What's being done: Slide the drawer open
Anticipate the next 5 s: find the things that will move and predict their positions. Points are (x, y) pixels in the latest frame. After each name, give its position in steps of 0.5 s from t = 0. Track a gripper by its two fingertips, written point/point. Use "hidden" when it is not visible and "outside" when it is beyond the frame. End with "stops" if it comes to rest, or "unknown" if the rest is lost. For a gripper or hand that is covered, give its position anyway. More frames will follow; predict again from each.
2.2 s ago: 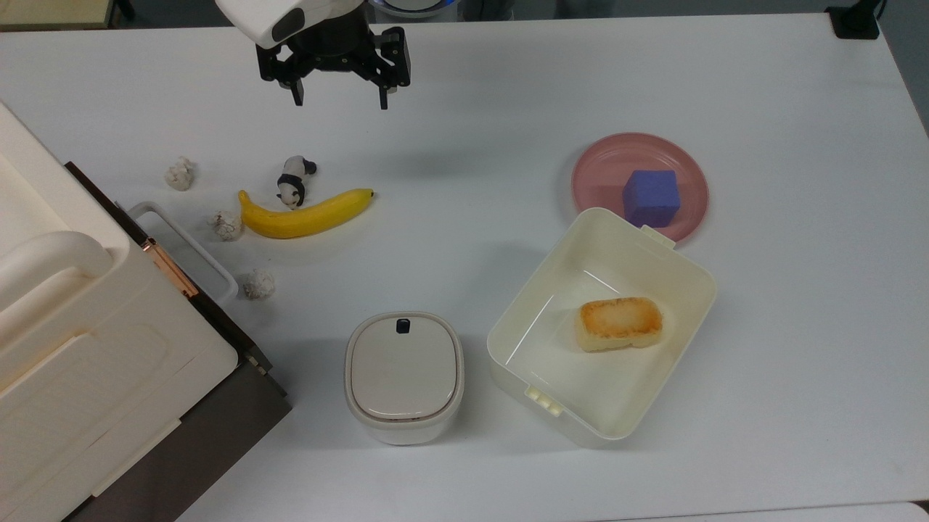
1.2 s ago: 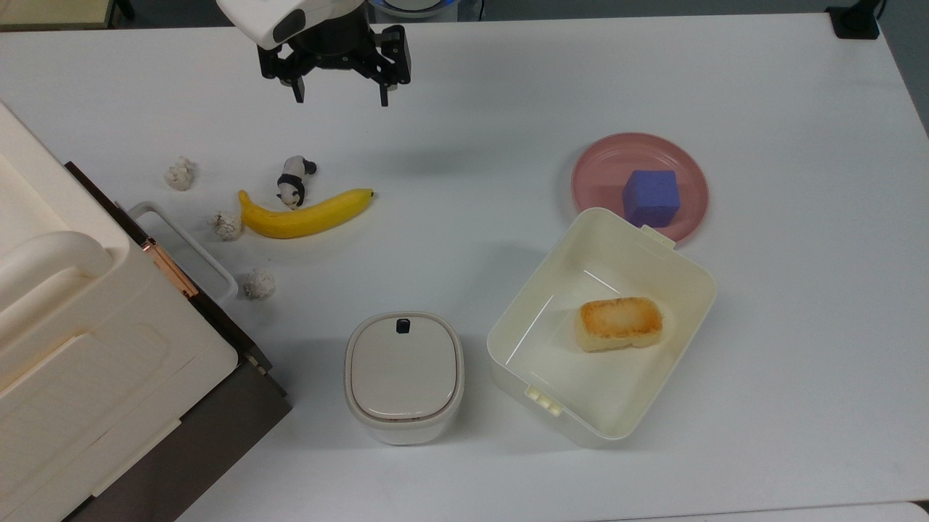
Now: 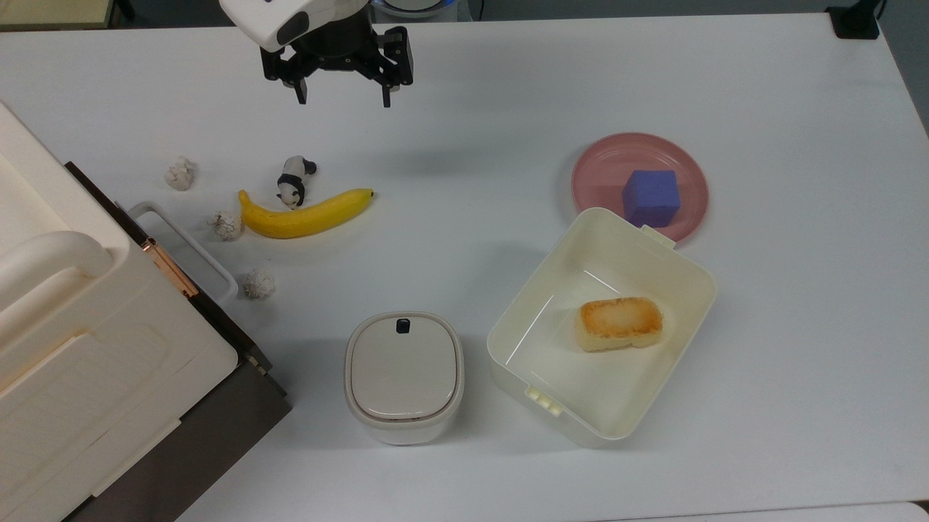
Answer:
gripper: (306, 99)/(383, 102) (307, 99)/(383, 102) (299, 107)/(374, 92) (251, 101)/(320, 68) (224, 113)/(294, 82) (192, 161)/(262, 136) (191, 190)/(260, 167) (178, 220)/(247, 199) (174, 229)/(239, 210) (171, 258)/(233, 243) (192, 264)/(227, 255)

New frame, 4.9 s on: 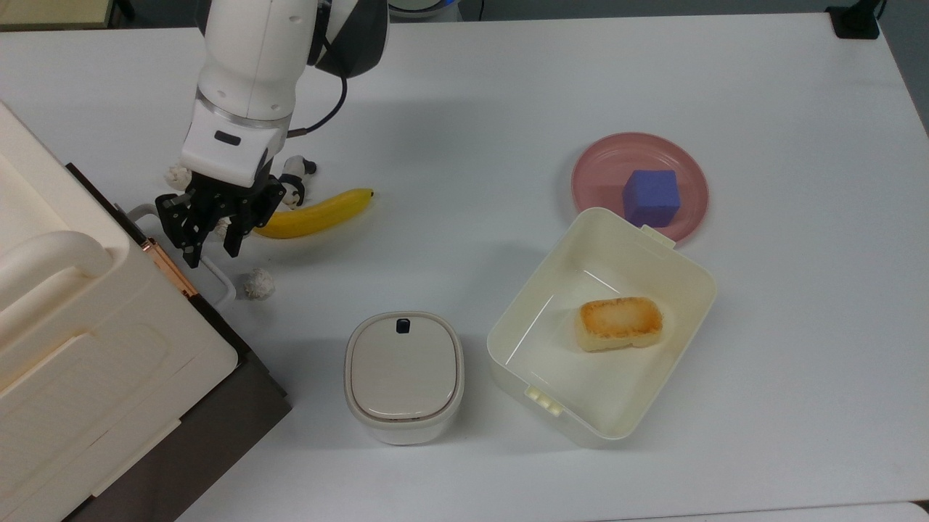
wooden drawer with white handle: (110, 328) (117, 322) (123, 316) (123, 316) (118, 322) (119, 321) (128, 314) (157, 289) (189, 261) (200, 252) (200, 252)
gripper: (192, 264)/(228, 255) (199, 256)/(224, 250) (208, 242)/(227, 238) (204, 241)/(223, 237) (178, 244)/(199, 241) (188, 258)/(205, 255) (196, 257)/(208, 255) (231, 234)/(241, 232) (271, 208)/(280, 205) (282, 206)/(306, 201) (286, 195)/(349, 190)

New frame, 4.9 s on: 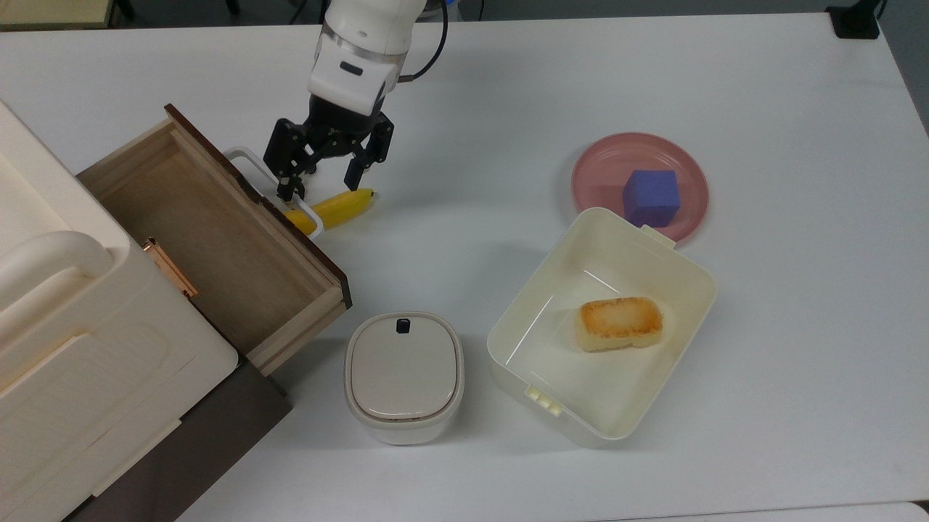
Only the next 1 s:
gripper: (286, 198)/(348, 191) (338, 172)/(407, 176) (411, 106)/(484, 107)

